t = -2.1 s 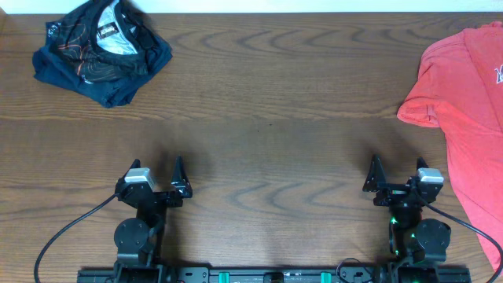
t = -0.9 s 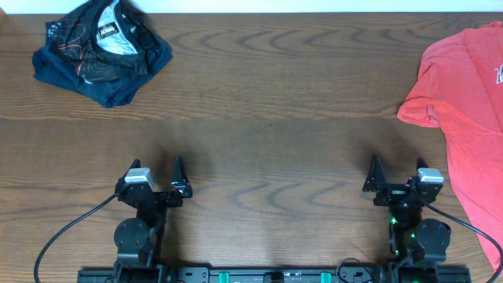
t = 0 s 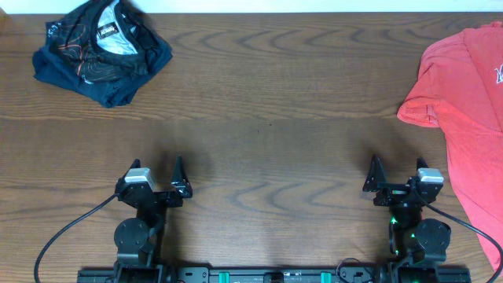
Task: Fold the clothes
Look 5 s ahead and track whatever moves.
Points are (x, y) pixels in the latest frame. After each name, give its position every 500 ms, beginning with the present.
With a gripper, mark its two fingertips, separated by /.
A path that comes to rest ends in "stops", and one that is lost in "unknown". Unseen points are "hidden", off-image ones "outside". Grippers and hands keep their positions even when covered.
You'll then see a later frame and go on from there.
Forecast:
robot's left gripper: (138, 161)/(178, 158) (167, 161)/(197, 163) (179, 159)/(205, 168) (174, 132)/(210, 138) (195, 102)/(230, 107) (174, 119)/(213, 120) (160, 122)/(202, 120) (159, 122)/(200, 120) (159, 133)/(200, 131) stops
robot's right gripper: (375, 155)/(416, 158) (375, 155)/(416, 158) (375, 155)/(416, 158) (375, 155)/(416, 158) (375, 155)/(416, 158) (376, 154)/(417, 157) (353, 163)/(381, 150) (376, 109)/(416, 113) (378, 82)/(414, 91) (388, 99)/(418, 107) (391, 108)/(407, 113)

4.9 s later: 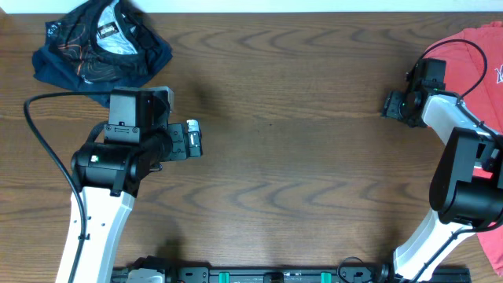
red T-shirt: (473, 116) (473, 116) (423, 130) (375, 131) (356, 134) stops
robot's left gripper: (158, 134)/(200, 132) (158, 134)/(200, 132) (158, 134)/(200, 132) (158, 134)/(200, 132) (181, 137)/(219, 136) (228, 146)/(260, 150) (232, 149)/(263, 152) (248, 149)/(278, 157) (245, 147)/(266, 153) (247, 151)/(264, 156) (253, 156)/(254, 156)
robot's right gripper: (388, 108)/(410, 114) (391, 107)/(391, 107) (301, 104)/(301, 104) (232, 141)/(253, 139) (318, 83)/(354, 93) (352, 128)/(393, 141) (354, 136)/(395, 150) (353, 142)/(394, 157) (352, 151)/(392, 165) (351, 155)/(391, 170) (353, 154)/(394, 169)

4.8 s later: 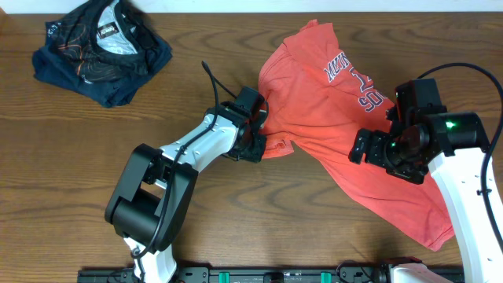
red T-shirt: (355, 136) (349, 137) (296, 145) (244, 154) stops
robot's left gripper: (251, 152)/(260, 155) (229, 143)/(230, 143) (151, 152)/(152, 151) (115, 172)/(129, 160) (107, 181)/(137, 155) stops
robot's right gripper: (350, 155)/(391, 169) (354, 156)/(394, 172) (342, 172)/(378, 189) (326, 193)/(361, 209) (326, 207)/(349, 220) (326, 213)/(347, 226) (330, 215)/(343, 224) (335, 215)/(349, 223) (334, 213)/(348, 222) (333, 216)/(345, 223) (338, 221)/(339, 221)

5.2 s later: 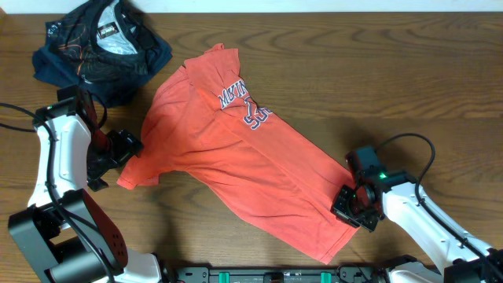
red T-shirt: (243, 155) (248, 155) (278, 148) (308, 141) stops
robot's left gripper: (107, 181)/(137, 155) (107, 181)/(137, 155) (114, 178)/(144, 153) (154, 161)/(189, 146) (158, 160)/(194, 148) (161, 169)/(197, 158) (177, 184)/(209, 175) (194, 182)/(224, 176) stops
robot's right gripper: (339, 218)/(339, 218) (357, 171)/(357, 171) (419, 129)/(419, 129) (450, 99)/(463, 117) (435, 100)/(465, 133) (404, 141)/(437, 171) (378, 187)/(409, 216) (368, 210)/(397, 239) (377, 216)/(405, 247) (389, 210)/(410, 245) (388, 210)/(401, 238)

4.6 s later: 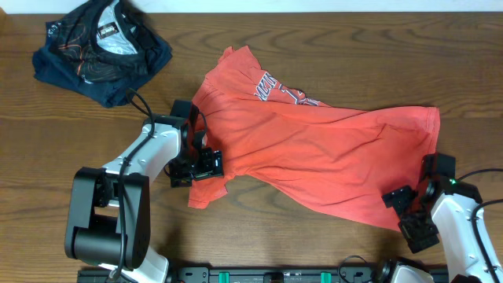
red T-shirt: (305, 141) (305, 143) (305, 144) (304, 147) (301, 151) (296, 154) (289, 155) (299, 97) (313, 18) (307, 51) (304, 86)
robot's left gripper: (193, 182)/(223, 176) (193, 182)/(223, 176) (207, 181)/(208, 181) (205, 169)/(206, 169) (193, 160)/(194, 160) (134, 128)/(135, 128) (117, 110)/(119, 110) outside outside (181, 52)/(182, 52) (185, 100)/(186, 100)
robot's right gripper: (390, 208)/(409, 243) (390, 213)/(398, 232) (394, 223)/(394, 223) (401, 215)/(401, 215) (423, 188)/(423, 188) (468, 146)/(468, 146) (495, 129)/(495, 129) (467, 22)/(467, 22) outside (446, 83)/(446, 83) (412, 138)/(412, 138)

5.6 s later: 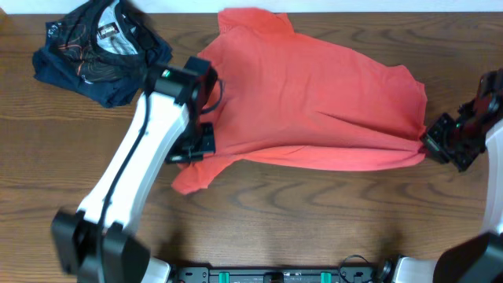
red T-shirt: (299, 102) (293, 129) (296, 140) (296, 148) (298, 139) (302, 133) (305, 131) (304, 130) stops
robot's left gripper: (191, 162)/(192, 162) (183, 205)/(184, 205) (199, 225)/(200, 225) (205, 231)/(206, 231) (205, 188)/(207, 188) (206, 173)/(207, 173) (213, 156)/(214, 156) (216, 155)/(217, 155) (218, 143)/(219, 143) (196, 140)/(235, 141) (217, 161)/(243, 161)
robot's right gripper: (422, 153)/(422, 153) (413, 183)/(413, 183) (430, 199)/(430, 199) (439, 205)/(439, 205) (444, 198)/(444, 198) (437, 210)/(437, 211) (432, 212)/(432, 212) (438, 195)/(439, 198) (429, 188)/(430, 189) (414, 155)/(432, 188) (404, 143)/(429, 172)

